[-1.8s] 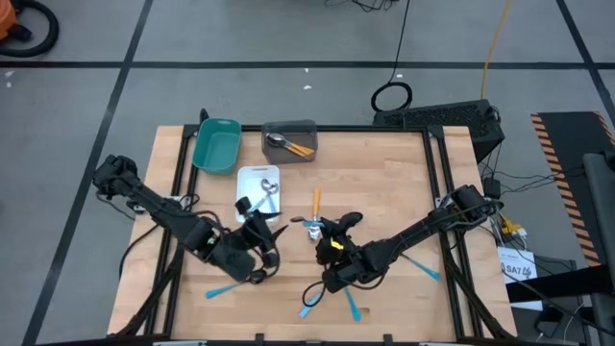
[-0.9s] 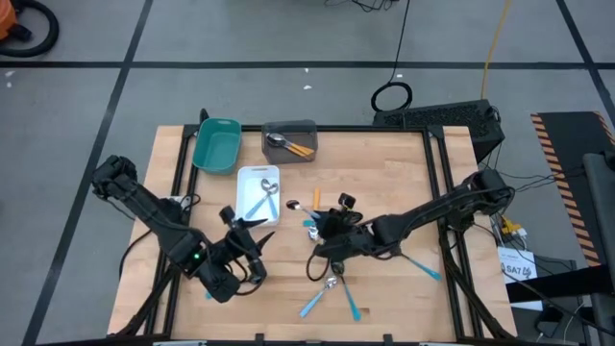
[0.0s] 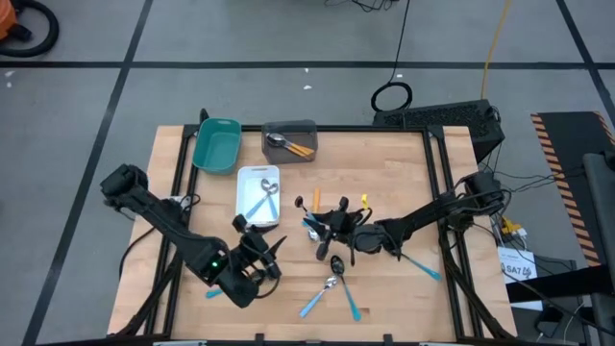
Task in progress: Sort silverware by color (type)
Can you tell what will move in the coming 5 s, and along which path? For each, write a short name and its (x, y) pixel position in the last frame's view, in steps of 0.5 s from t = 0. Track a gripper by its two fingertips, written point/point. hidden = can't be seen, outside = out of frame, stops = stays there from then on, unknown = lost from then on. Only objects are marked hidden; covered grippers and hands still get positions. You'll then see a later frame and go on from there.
silver spoon with light blue handle: (308, 214) (307, 219) (309, 215) (312, 212) (313, 215) (312, 218) (309, 224) (307, 229) (305, 231) (304, 233) (292, 229)
robot's left gripper: (280, 225)/(287, 236) (286, 228)/(294, 239) (288, 216)/(297, 225) (296, 211)/(305, 221) (303, 210)/(311, 219) (308, 210)/(316, 219) (309, 213)/(315, 223) (316, 223)/(317, 223) (316, 222)/(316, 222) (319, 228)/(319, 229) (301, 223)/(301, 224)
robot's right gripper: (303, 217)/(305, 214) (301, 221)/(303, 218) (302, 218)/(304, 215) (305, 211)/(307, 209) (307, 210)/(309, 208) (310, 214)/(311, 211) (308, 224)/(310, 221) (307, 224)/(309, 221) (306, 229)/(312, 218) (307, 234)/(316, 219) (309, 244)/(316, 228)

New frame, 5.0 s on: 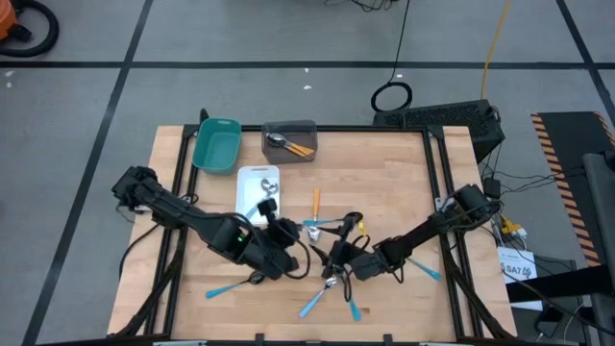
silver spoon with light blue handle: (292, 229) (263, 200) (257, 188) (260, 187) (263, 191) (265, 194) stops
robot's left gripper: (301, 223)/(301, 224) (272, 196)/(272, 196) (266, 186)/(266, 186) (268, 189)/(268, 189) (266, 189)/(266, 190) (263, 186)/(267, 191) (271, 191)/(275, 197) (275, 198)/(279, 204) (281, 205)/(285, 212) (281, 214)/(284, 222) (281, 216)/(284, 224)
robot's right gripper: (309, 244)/(316, 228) (314, 258)/(320, 241) (320, 272)/(324, 254) (320, 272)/(324, 253) (320, 272)/(324, 253) (320, 272)/(324, 253) (322, 263)/(329, 246) (332, 265)/(335, 245) (343, 269)/(342, 249) (352, 261)/(352, 243) (367, 255)/(369, 237)

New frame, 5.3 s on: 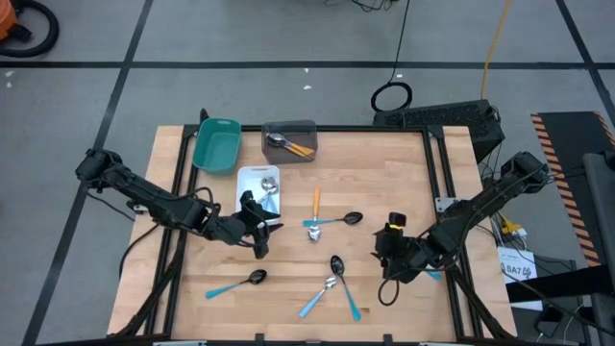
robot's right gripper: (372, 252)/(374, 235) (373, 252)/(375, 234) (373, 252)/(375, 234) (378, 262)/(381, 245) (385, 258)/(389, 241) (386, 256)/(390, 240) (385, 255)/(389, 238) (375, 251)/(379, 234) (368, 247)/(373, 230) (359, 245)/(363, 229) (355, 250)/(357, 233)

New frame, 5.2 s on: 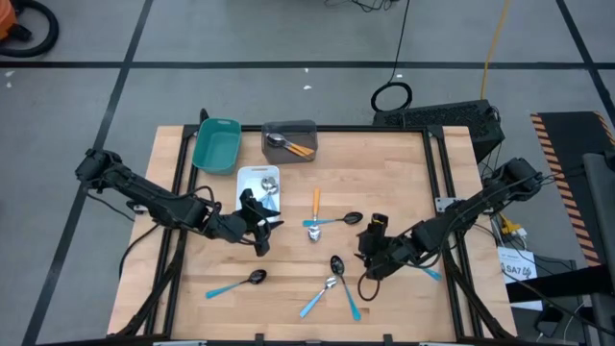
robot's right gripper: (355, 253)/(357, 236) (358, 262)/(359, 245) (376, 259)/(378, 242) (374, 256)/(378, 239) (366, 252)/(368, 235) (348, 241)/(349, 224) (325, 220)/(323, 208) (315, 215)/(310, 206) (318, 211)/(312, 204) (320, 213)/(317, 210) (315, 210)/(314, 208)

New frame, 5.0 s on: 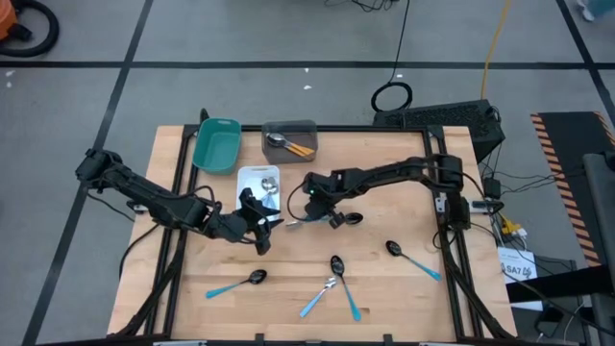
silver spoon with orange handle: (309, 215) hidden (336, 215) (339, 220) (340, 220) (340, 220) (340, 222) (338, 225) stops
robot's left gripper: (281, 212)/(284, 219) (280, 212)/(283, 220) (281, 214)/(284, 222) (282, 216)/(285, 224) (294, 223)/(296, 232) (299, 217)/(306, 236) (301, 218)/(307, 239) (306, 221)/(311, 241) (308, 224)/(311, 245) (308, 225)/(311, 246) (309, 235)/(310, 250)
robot's right gripper: (315, 210)/(314, 208) (325, 209)/(324, 208) (346, 215)/(346, 214) (348, 216)/(348, 215) (349, 217)/(349, 216) (347, 218)/(348, 217) (347, 220)/(347, 218) (346, 223)/(346, 221) stops

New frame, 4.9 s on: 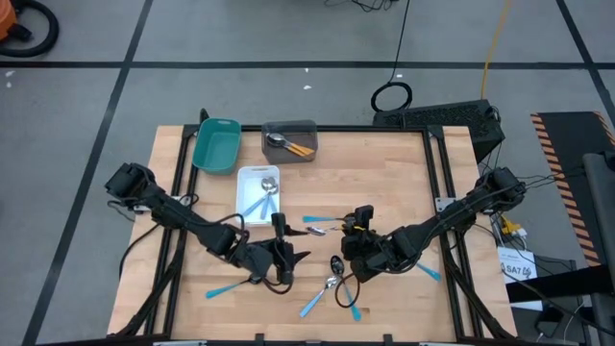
silver spoon with orange handle: (336, 229) (336, 229) (335, 233) (335, 233) (335, 233) (335, 233) (335, 233) (335, 233) (334, 241) (331, 256) (328, 263)
robot's left gripper: (309, 233)/(311, 251) (310, 235)/(311, 248) (314, 237)/(314, 250) (315, 243)/(315, 247) (315, 244)/(315, 244) (315, 242)/(315, 244) (310, 229)/(311, 242) (311, 234)/(311, 237) (310, 243)/(310, 244) (303, 265)/(303, 265) (298, 273)/(298, 273)
robot's right gripper: (343, 226)/(343, 225) (342, 226)/(343, 225) (341, 230)/(342, 228) (341, 230)/(341, 228) (341, 230)/(341, 229) (341, 230)/(341, 229) (341, 231)/(341, 229) (340, 231)/(340, 229) (340, 241)/(340, 231) (343, 262)/(342, 248) (340, 269)/(339, 254)

